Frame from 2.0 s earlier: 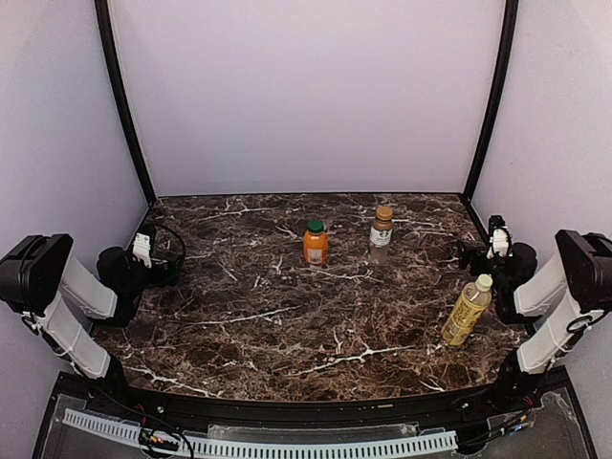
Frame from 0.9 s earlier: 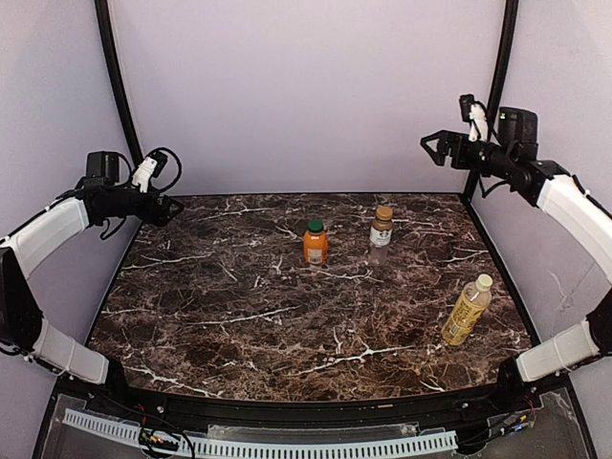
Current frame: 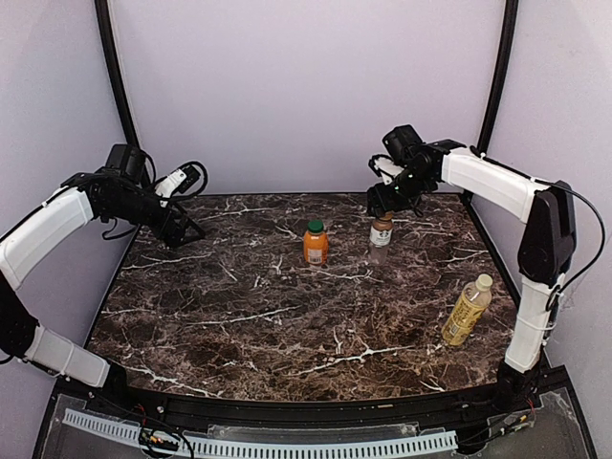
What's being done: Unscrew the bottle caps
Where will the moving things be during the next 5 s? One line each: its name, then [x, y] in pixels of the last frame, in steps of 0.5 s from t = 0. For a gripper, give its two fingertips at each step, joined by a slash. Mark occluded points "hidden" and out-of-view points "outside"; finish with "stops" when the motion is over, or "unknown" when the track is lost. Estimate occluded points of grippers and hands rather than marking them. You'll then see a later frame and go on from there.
coffee bottle with white label: [381, 237] [381, 237] [377, 234] [355, 219] [287, 210] [271, 204] [268, 202] [268, 203] [259, 200] stops
brown bottle cap: [383, 212] [383, 212] [381, 209] [370, 189] [319, 186] [307, 182] [303, 182] [302, 182] stops
robot's left gripper: [187, 216]/[204, 236] [187, 214]/[204, 234] [187, 215]/[205, 234] [186, 195]/[202, 222] [256, 177]/[265, 230] [269, 189]/[285, 226] [263, 190]/[278, 220] [262, 198]/[271, 220] [251, 190]/[259, 213] [252, 182]/[259, 206] [253, 183]/[260, 208]
robot's right gripper: [370, 213]/[392, 207] [373, 214]/[389, 210] [375, 214]/[388, 210] [361, 189]/[373, 187] [306, 180]/[315, 181] [296, 173]/[303, 175] [296, 174]/[303, 175] [295, 173]/[302, 174] [295, 173]/[309, 177] [293, 185]/[301, 189] [294, 181]/[302, 186]

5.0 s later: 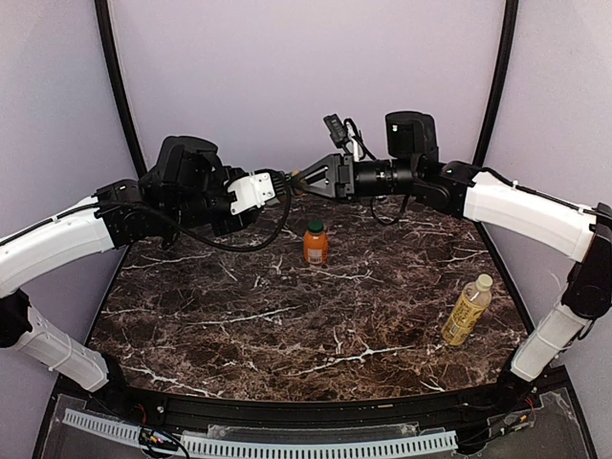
coffee bottle with white label: [257, 197] [259, 201] [255, 255] [262, 249] [261, 207] [258, 203] [255, 230] [252, 273] [259, 268] [261, 251] [236, 195]
brown bottle cap: [298, 182] [299, 187] [296, 242] [304, 234] [301, 191] [297, 186] [297, 218] [295, 261] [307, 247] [342, 188] [350, 230]
robot's left gripper: [253, 183]/[260, 208] [255, 189]/[261, 214] [256, 255]/[255, 279] [267, 245]/[267, 269] [257, 201]/[264, 224] [254, 196]/[262, 219] [258, 232]/[260, 257] [255, 272]/[251, 295] [262, 269]/[258, 293] [261, 252]/[261, 276] [229, 199]/[240, 217]
robot's right gripper: [293, 182]/[302, 186] [295, 188]/[300, 190] [294, 253]/[293, 237] [288, 254]/[290, 199] [296, 187]/[314, 186] [294, 188]/[302, 190] [297, 235]/[299, 222] [296, 276]/[292, 253] [303, 268]/[300, 243] [352, 182]/[361, 167] [344, 250]/[355, 244]

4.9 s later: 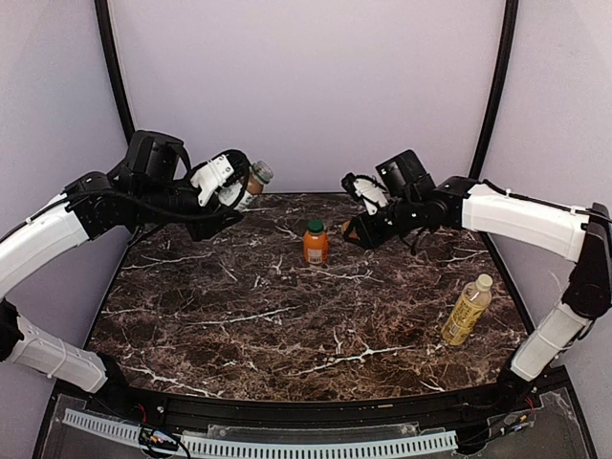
coffee bottle with white label: [236, 195] [237, 198] [240, 202] [246, 210] [249, 213] [250, 213] [259, 221] [371, 188] [419, 224] [438, 238] [438, 238]
brown bottle cap: [350, 230] hidden [346, 310] stops
robot's left gripper: [231, 200]/[242, 218] [229, 202]/[241, 220] [235, 206]/[245, 224] [250, 218]/[255, 237] [254, 217]/[257, 236] [254, 218]/[257, 237] [248, 206]/[259, 245] [238, 206]/[252, 246] stops
robot's right gripper: [348, 236]/[359, 230] [345, 314]/[355, 307] [332, 308]/[360, 288] [294, 184]/[304, 164] [268, 180]/[274, 166] [264, 182]/[267, 173] [266, 189]/[271, 180] [401, 156]/[415, 152] [438, 215]/[450, 213] stops

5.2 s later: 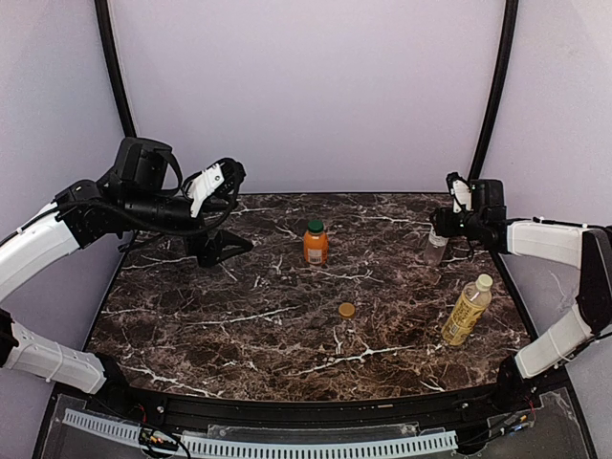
bottle with yellow label: [466, 312] [466, 312] [466, 312] [466, 312] [466, 312] [466, 312] [466, 311] [426, 286] [345, 247] [268, 226] [259, 220]
cream bottle cap: [484, 282] [484, 282] [484, 282] [484, 282] [484, 282] [484, 282] [484, 281] [456, 256] [391, 217] [313, 196] [304, 193]
robot's left gripper: [237, 206]/[251, 247] [237, 206]/[251, 247] [234, 210]/[247, 252] [212, 216]/[227, 256] [207, 216]/[222, 255] [210, 218]/[224, 256] [211, 218]/[225, 257] [212, 219]/[225, 258] [233, 219]/[243, 258] [255, 220]/[265, 264] [258, 225]/[265, 250]
robot's right gripper: [431, 216]/[450, 215] [430, 193]/[459, 191] [452, 215]/[477, 219] [472, 251]/[498, 257] [471, 272]/[497, 277] [473, 278]/[494, 281] [476, 282]/[490, 285] [467, 272]/[477, 274] [369, 207]/[376, 210] [302, 199]/[307, 202] [297, 194]/[302, 196]

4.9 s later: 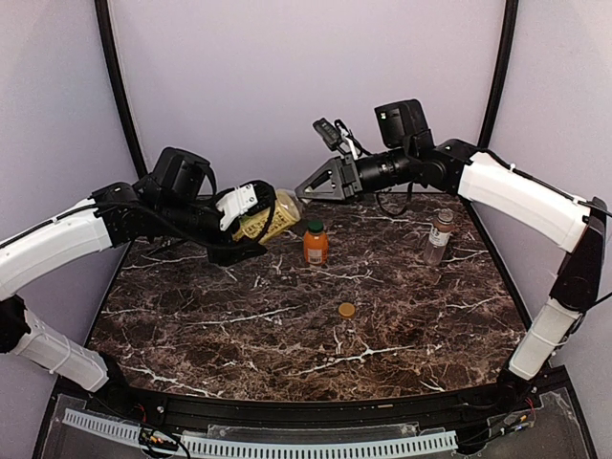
bottle with yellow label: [260, 221] [256, 219] [250, 220] [251, 223] [253, 227] [255, 231] [250, 227] [245, 222] [244, 231] [245, 257] [251, 272]
cream bottle cap: [305, 194] [302, 195] [300, 202] [300, 205] [300, 207] [300, 209] [295, 206] [290, 201] [290, 212] [292, 241] [297, 255]
robot's left gripper: [258, 224]/[265, 251] [252, 220]/[259, 245] [247, 216]/[254, 241] [249, 234]/[253, 259] [245, 287]/[243, 309] [260, 252]/[261, 274] [244, 226]/[251, 248] [241, 219]/[248, 241] [241, 219]/[248, 241] [247, 269]/[246, 292] [249, 283]/[245, 305]
robot's right gripper: [297, 194]/[301, 197] [301, 188]/[315, 193] [297, 199]/[301, 202] [295, 221]/[298, 218] [292, 268]/[289, 254] [301, 252]/[303, 204] [296, 198]/[310, 199] [287, 196]/[297, 199] [289, 199]/[294, 200] [292, 254]/[291, 240] [297, 273]/[294, 255]

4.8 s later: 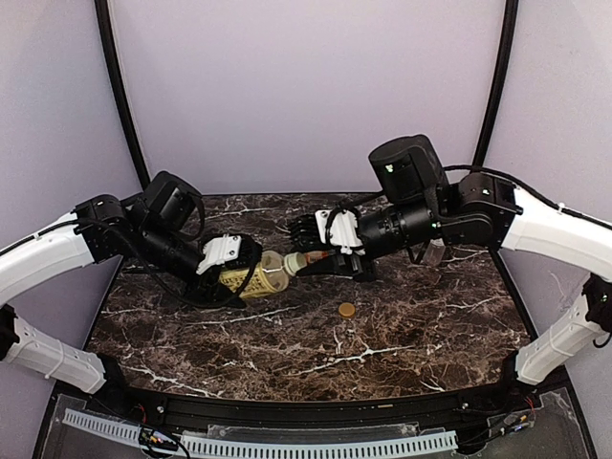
bottle with yellow label: [248, 277] [256, 261] [251, 230] [246, 225] [244, 225] [249, 271] [255, 281] [255, 281] [255, 281] [252, 278] [248, 254]
cream bottle cap: [295, 263] [300, 240] [295, 210] [290, 205] [291, 208] [296, 257] [302, 271] [303, 272] [302, 273] [300, 267] [295, 241]
robot's left gripper: [249, 283]/[245, 305] [255, 267]/[254, 289] [244, 227]/[250, 248] [241, 221]/[248, 242] [241, 223]/[248, 245] [251, 279]/[249, 302] [257, 282]/[254, 305] [257, 283]/[254, 304] [257, 282]/[254, 302] [253, 281]/[251, 300] [246, 255]/[249, 273]
robot's right gripper: [297, 273]/[293, 256] [291, 281]/[289, 218] [298, 196]/[317, 192] [288, 202]/[298, 203] [288, 208]/[293, 207] [298, 273]/[296, 258] [308, 278]/[304, 261] [309, 279]/[304, 262] [307, 280]/[303, 263] [308, 289]/[300, 253] [304, 208]/[324, 177]

